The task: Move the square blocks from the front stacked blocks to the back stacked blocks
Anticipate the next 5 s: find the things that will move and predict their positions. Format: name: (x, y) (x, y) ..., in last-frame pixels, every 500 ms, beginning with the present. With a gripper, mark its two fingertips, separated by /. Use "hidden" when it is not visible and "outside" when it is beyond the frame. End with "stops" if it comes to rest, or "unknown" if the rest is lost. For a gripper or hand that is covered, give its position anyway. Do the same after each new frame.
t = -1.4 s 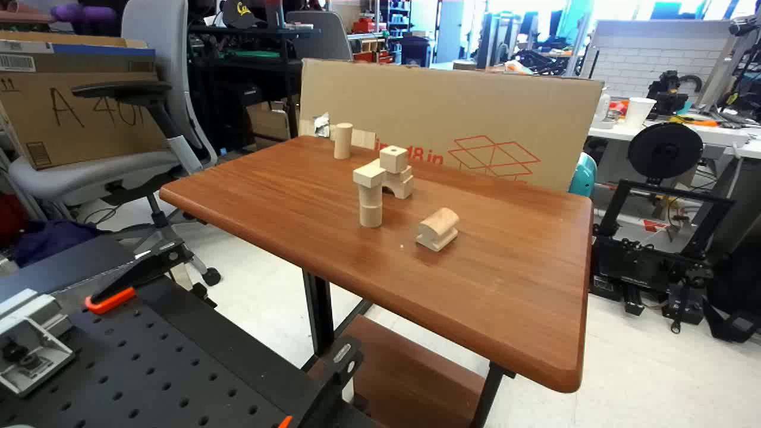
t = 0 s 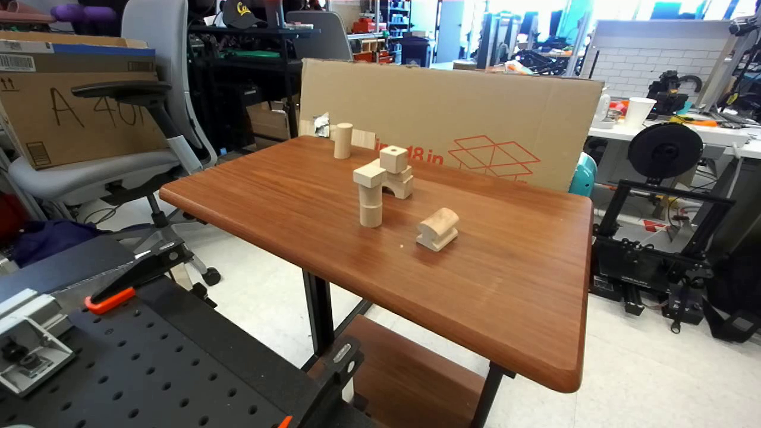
flat rectangular wooden block: (370, 174) (370, 174) (370, 174) (370, 174) (370, 174) (370, 174) (365, 169) (369, 139) (381, 113) (393, 120) (392, 124)
gripper: outside (379, 70)/(292, 68) (391, 131)/(319, 118) (394, 163)/(330, 148) (400, 179)/(340, 166) (384, 192)/(354, 185) (373, 188)/(353, 183) (376, 152)/(354, 149) (399, 117)/(376, 115) (407, 133)/(386, 131) (402, 137)/(382, 135)

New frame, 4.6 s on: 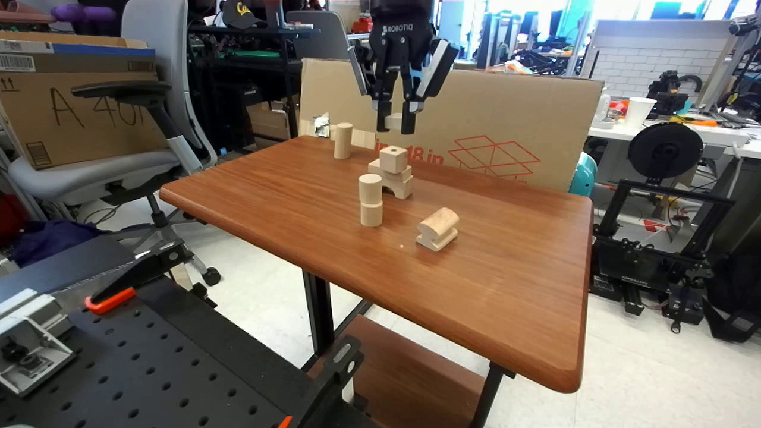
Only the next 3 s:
flat rectangular wooden block: (396, 121) (391, 126) (391, 137) (388, 136) (388, 138) stops
gripper: (406, 135)/(386, 133) (401, 137)/(381, 135) (401, 148)/(382, 146) (396, 147)/(378, 145) (410, 141)/(369, 136) (404, 106)/(352, 104) unknown

